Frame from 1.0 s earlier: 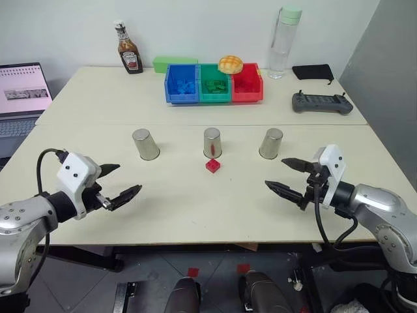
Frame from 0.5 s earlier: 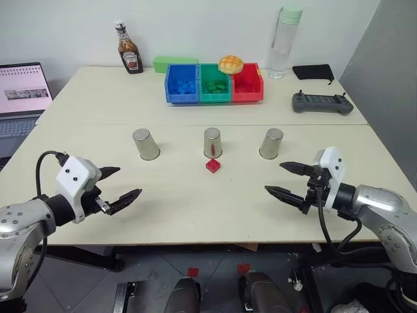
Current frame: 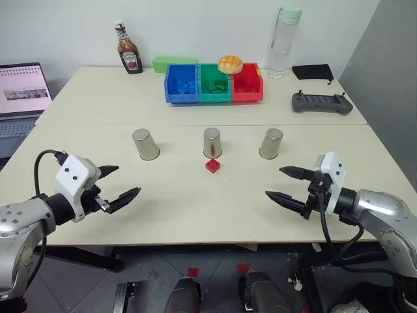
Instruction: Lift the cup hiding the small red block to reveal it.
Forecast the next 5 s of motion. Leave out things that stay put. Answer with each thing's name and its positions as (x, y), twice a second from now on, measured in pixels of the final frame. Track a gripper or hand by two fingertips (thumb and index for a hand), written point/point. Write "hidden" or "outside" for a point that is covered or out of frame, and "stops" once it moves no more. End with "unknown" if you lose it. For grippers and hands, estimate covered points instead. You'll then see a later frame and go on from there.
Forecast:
steel cup: (212, 143) (212, 143) (212, 143) (212, 156) hidden (268, 146) (267, 146) (266, 145) (266, 145) (272, 129) (287, 138)
steel cup: (271, 143) (271, 143) (271, 143) (271, 143) (213, 151) (207, 146) (203, 145) stops
small red block: (213, 166) (213, 166) (213, 166) hidden hidden hidden hidden hidden hidden (261, 151) (261, 151)
left gripper: (119, 167)/(141, 188) (120, 165)/(142, 186) (120, 164)/(142, 185) (121, 166)/(143, 186) (123, 166)/(143, 186) (128, 165)/(148, 187) (149, 163)/(166, 186) (177, 162)/(190, 188) stops
right gripper: (279, 170)/(265, 192) (279, 171)/(266, 193) (280, 173)/(267, 195) (280, 172)/(267, 195) (280, 173)/(265, 196) (280, 162)/(263, 182) (281, 149)/(262, 162) (278, 139)/(262, 144) (272, 136)/(254, 142) (281, 120)/(263, 124) (297, 125)/(277, 126)
hand on the left: outside outside (217, 151)/(201, 145) (220, 162)/(201, 161) (259, 133)/(245, 129) outside outside outside outside outside outside
hand on the right: outside outside outside (275, 120)/(270, 130) (208, 141)/(203, 150) (332, 123)/(329, 130) outside outside outside outside outside

